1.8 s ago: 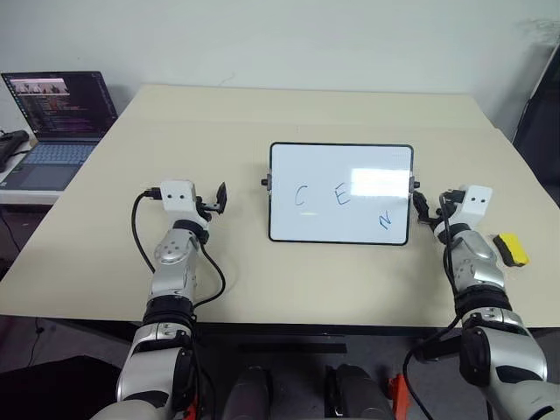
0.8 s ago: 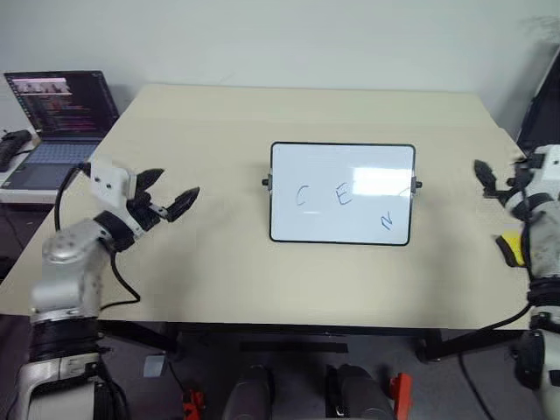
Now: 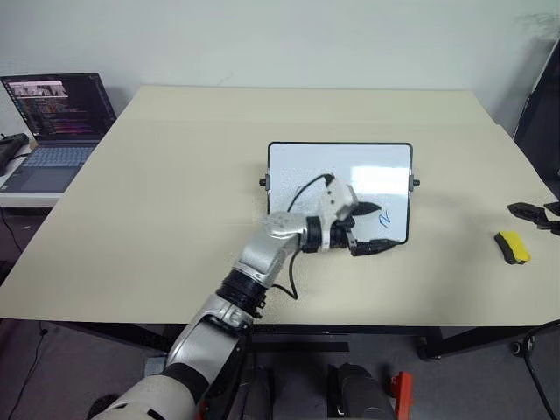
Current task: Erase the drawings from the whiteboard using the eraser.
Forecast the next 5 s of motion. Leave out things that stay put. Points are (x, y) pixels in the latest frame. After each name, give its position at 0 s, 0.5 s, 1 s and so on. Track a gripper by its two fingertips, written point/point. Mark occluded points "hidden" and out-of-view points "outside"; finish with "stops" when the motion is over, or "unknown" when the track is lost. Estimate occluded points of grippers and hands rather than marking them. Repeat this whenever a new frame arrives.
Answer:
yellow and black eraser: (512, 249) (512, 249) (512, 247) (499, 227) (461, 180) (413, 138) (370, 150) (326, 162) (294, 189) (289, 211) (345, 202)
left gripper: (399, 242)/(382, 207) (415, 251)/(397, 214) (408, 252)/(391, 216) (378, 245)/(360, 212) (313, 222)/(291, 191) (258, 206)/(235, 176) (264, 213)/(242, 183) (270, 221)/(249, 189) (273, 225)/(253, 192) (274, 221)/(252, 188) (272, 214)/(251, 182)
right gripper: (507, 207)/(543, 205) (501, 230)/(536, 230) (504, 240)/(518, 236) (493, 225)/(498, 220) (458, 181)/(465, 173) (412, 141)/(423, 131) (368, 154)/(378, 145) (324, 168)/(332, 159) (291, 195)/(298, 186) (286, 217)/(292, 206) (342, 207)/(350, 194)

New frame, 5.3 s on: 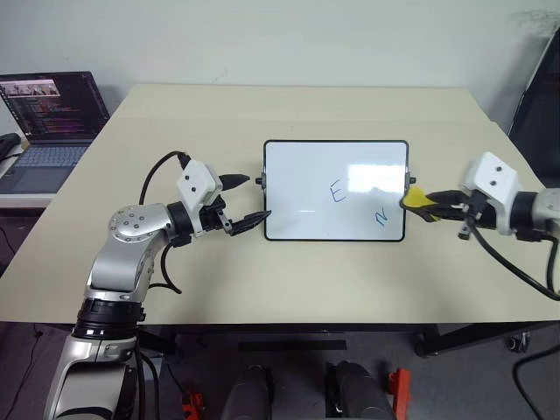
yellow and black eraser: (420, 204) (434, 205) (404, 195) (365, 185) (334, 177) (339, 174) (338, 200) (355, 217) (398, 213) (441, 208) (426, 206)
left gripper: (271, 211)/(250, 178) (274, 214)/(254, 180) (276, 216)/(257, 182) (279, 218)/(261, 184) (281, 221)/(264, 187) (280, 223)/(261, 190) (280, 223)/(261, 189) (279, 223)/(259, 189) (273, 224)/(253, 191) (267, 226)/(248, 192) (270, 229)/(251, 195)
right gripper: (419, 208)/(425, 196) (433, 208)/(440, 196) (402, 199)/(410, 187) (363, 190)/(371, 177) (334, 182)/(340, 170) (339, 180)/(344, 168) (339, 206)/(343, 194) (356, 222)/(360, 211) (398, 216)/(404, 205) (441, 211)/(448, 200) (426, 209)/(433, 199)

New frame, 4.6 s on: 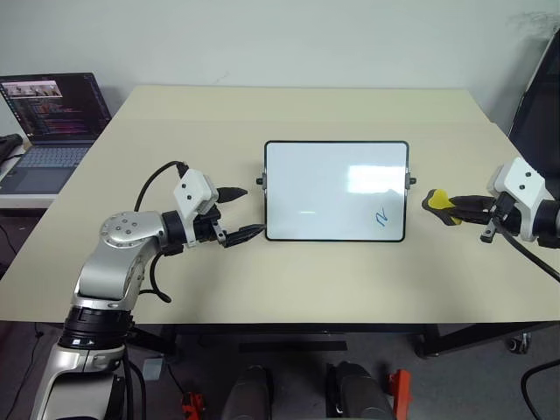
yellow and black eraser: (442, 207) (422, 206) (402, 204) (381, 215) (377, 222) (387, 213) (381, 219) (405, 196) (450, 210) (495, 224) (500, 230)
left gripper: (267, 226)/(248, 192) (271, 230)/(252, 196) (276, 234)/(257, 200) (278, 235)/(260, 202) (277, 233)/(259, 199) (277, 231)/(258, 198) (278, 230)/(259, 196) (291, 222)/(273, 187) (336, 235)/(319, 197) (380, 248)/(365, 207) (385, 251)/(370, 210)
right gripper: (442, 210)/(449, 199) (422, 209)/(429, 199) (401, 209)/(408, 198) (380, 220)/(387, 209) (376, 227)/(382, 216) (387, 218)/(393, 206) (381, 224)/(388, 212) (405, 199)/(414, 188) (449, 211)/(457, 203) (493, 224)/(501, 217) (494, 229)/(502, 223)

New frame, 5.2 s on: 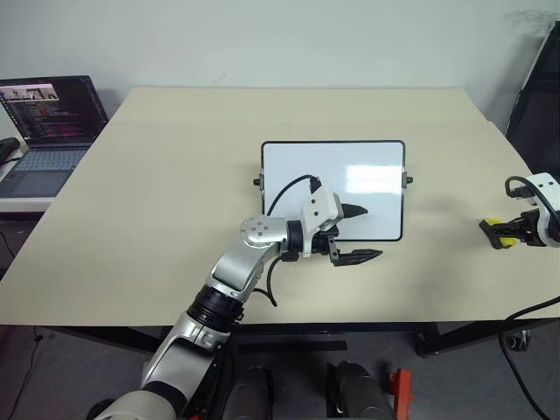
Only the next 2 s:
left gripper: (383, 251)/(368, 211) (327, 197)/(304, 158) (223, 171)/(182, 163) (224, 183)/(185, 178) (226, 194)/(189, 194)
right gripper: (489, 231)/(496, 225) (468, 177)/(500, 160) (426, 178)/(459, 172) (416, 188)/(451, 185) (407, 197)/(442, 199)

